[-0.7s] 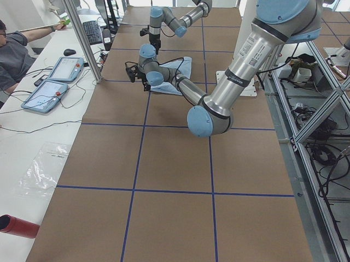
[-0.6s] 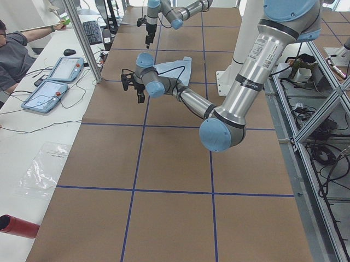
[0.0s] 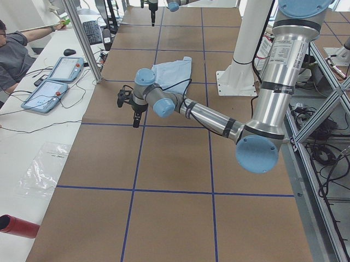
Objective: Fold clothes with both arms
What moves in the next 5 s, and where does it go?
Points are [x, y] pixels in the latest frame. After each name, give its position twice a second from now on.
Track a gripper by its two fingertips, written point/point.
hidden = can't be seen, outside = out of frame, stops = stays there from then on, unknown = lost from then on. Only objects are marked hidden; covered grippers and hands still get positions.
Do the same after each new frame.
robot's left gripper: [135, 125]/[137, 111] [135, 155]/[143, 141] [135, 166]/[139, 149] [141, 175]/[143, 158] [148, 182]/[150, 165] [151, 195]/[156, 176] [153, 197]/[157, 178] [152, 196]/[157, 176] stops
robot's right gripper: [153, 28]/[153, 22] [162, 14]/[161, 9] [166, 10]/[165, 6] [167, 10]/[167, 6] [168, 9]/[169, 5] [169, 9]/[170, 5] [172, 6]/[173, 3] [173, 4]/outside stops

